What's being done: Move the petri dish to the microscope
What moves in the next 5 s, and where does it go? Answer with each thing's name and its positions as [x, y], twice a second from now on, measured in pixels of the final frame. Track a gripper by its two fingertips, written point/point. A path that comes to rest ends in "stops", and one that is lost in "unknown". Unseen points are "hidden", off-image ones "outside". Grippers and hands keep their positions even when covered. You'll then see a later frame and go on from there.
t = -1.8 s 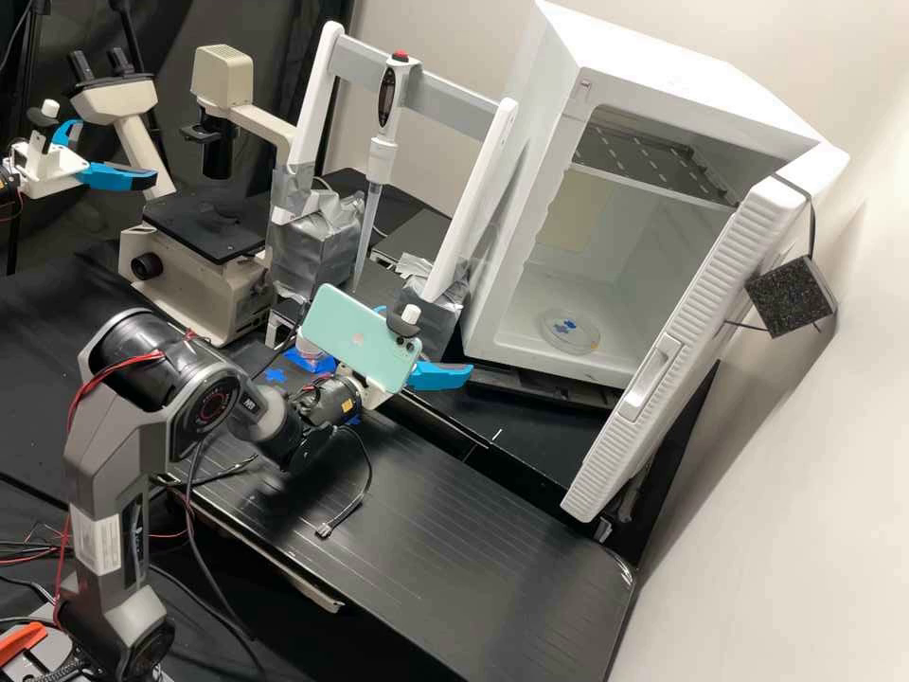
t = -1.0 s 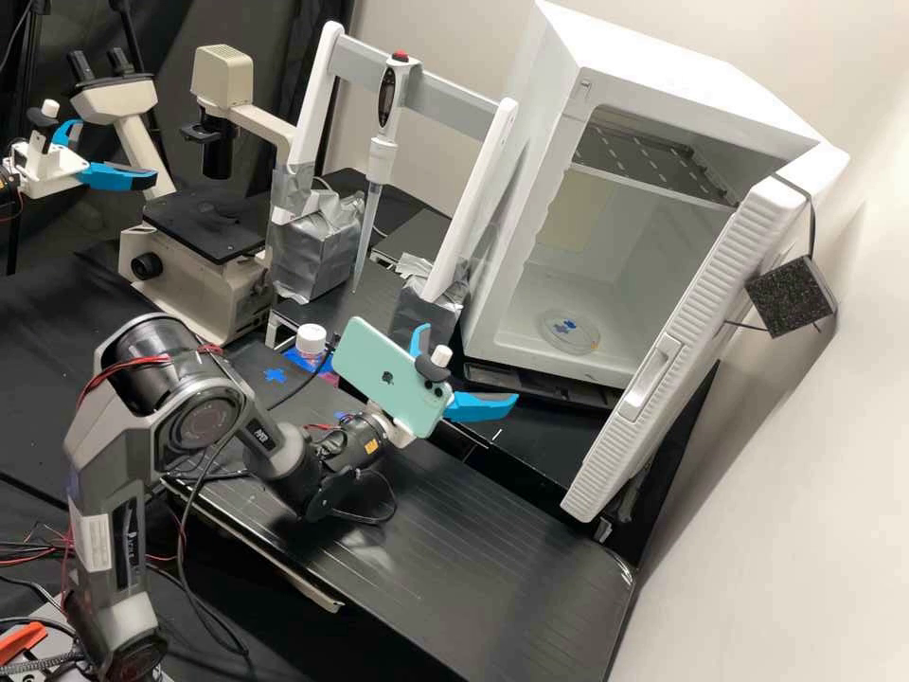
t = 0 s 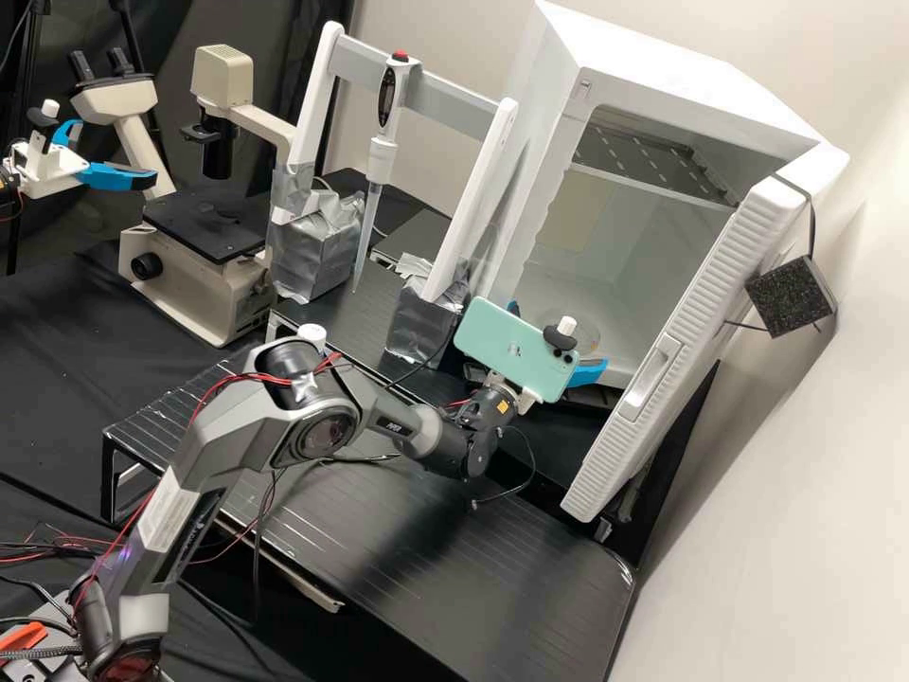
clear petri dish: [568, 331] [568, 331] [568, 331] [568, 331] hidden hidden hidden hidden hidden [531, 364] [496, 371]
robot's right gripper: [604, 367]/[509, 305] [616, 349]/[515, 302] [624, 356]/[526, 309] [605, 342]/[547, 314] [605, 337]/[545, 311] [606, 338]/[546, 312] [606, 338]/[546, 313] [602, 336]/[542, 311] [601, 337]/[539, 309] [584, 364]/[520, 329] [532, 383]/[463, 351]

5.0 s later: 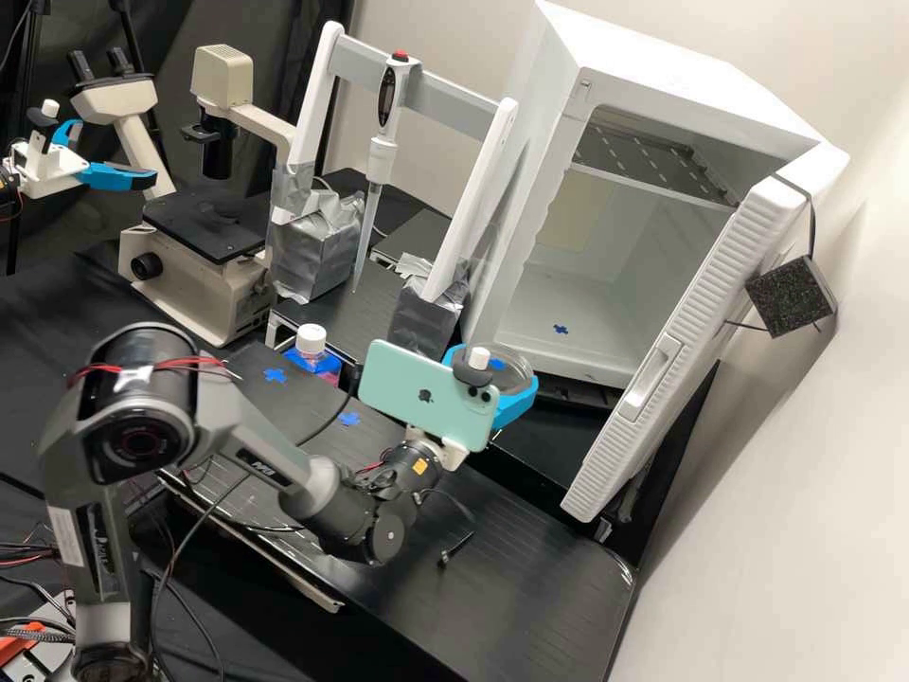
clear petri dish: [496, 371] [389, 315] [224, 247] [189, 229] [179, 203] hidden hidden hidden hidden hidden hidden
robot's right gripper: [532, 383]/[463, 351] [436, 328]/[361, 306] [279, 245]/[191, 246] [239, 221]/[147, 224] [223, 192]/[136, 195] [201, 186]/[121, 187] [221, 199]/[149, 197] [221, 195]/[152, 192] [225, 202]/[157, 202] [234, 202]/[155, 204] [239, 207]/[127, 210]

